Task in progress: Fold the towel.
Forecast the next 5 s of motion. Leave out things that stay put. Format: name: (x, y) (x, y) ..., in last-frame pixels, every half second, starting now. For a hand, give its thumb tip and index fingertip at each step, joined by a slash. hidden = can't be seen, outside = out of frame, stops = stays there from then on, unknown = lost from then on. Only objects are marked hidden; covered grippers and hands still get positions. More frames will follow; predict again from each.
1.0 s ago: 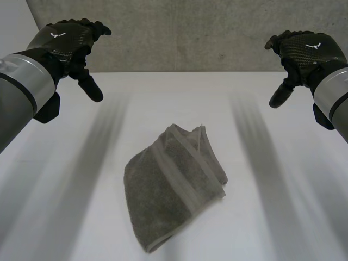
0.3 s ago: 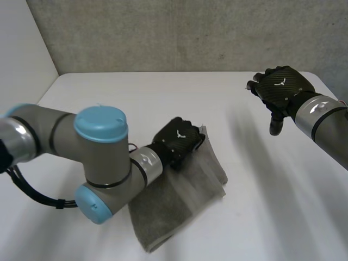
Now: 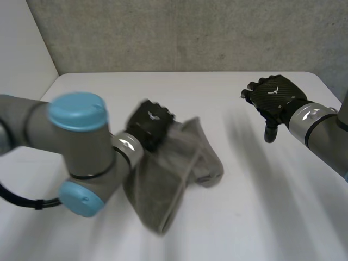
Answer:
gray towel: (167, 166) (141, 165) (140, 169) (149, 169) (177, 171) (177, 169) (177, 165) (177, 164) (177, 164) (177, 164) (181, 166)
left robot hand: (157, 147)/(173, 119) (101, 155)/(114, 122) (91, 188)/(108, 146) (97, 177)/(110, 153) (92, 157)/(101, 136) (69, 154)/(75, 129) (67, 162)/(72, 133) (61, 174)/(70, 147) (95, 203)/(112, 165) (86, 212)/(106, 180) (84, 198)/(101, 174)
right robot hand: (269, 140)/(243, 96) (208, 147)/(183, 101) (167, 178)/(139, 140) (187, 162)/(172, 140) (251, 168)/(232, 139) (237, 154)/(219, 113) (237, 150)/(228, 140) (254, 150)/(245, 137) (259, 149)/(250, 137) (260, 150)/(251, 138) (267, 154)/(255, 141)

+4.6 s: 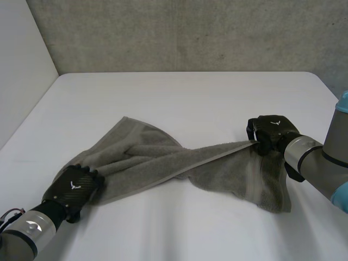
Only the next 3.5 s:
gray towel: (177, 164) (182, 166) (187, 168) (191, 164) (188, 140) (185, 125) (181, 130) (182, 129)
left robot hand: (82, 212)/(102, 183) (85, 194)/(101, 172) (88, 176)/(100, 161) (92, 158)/(99, 148) (102, 139)/(104, 128) (101, 128)/(101, 117) (77, 133)/(81, 123) (64, 138)/(70, 128)
right robot hand: (260, 151)/(251, 139) (269, 155)/(256, 142) (278, 158)/(260, 144) (281, 160)/(261, 145) (264, 155)/(246, 138) (257, 158)/(242, 139) (268, 171)/(257, 153) (300, 141)/(285, 126)

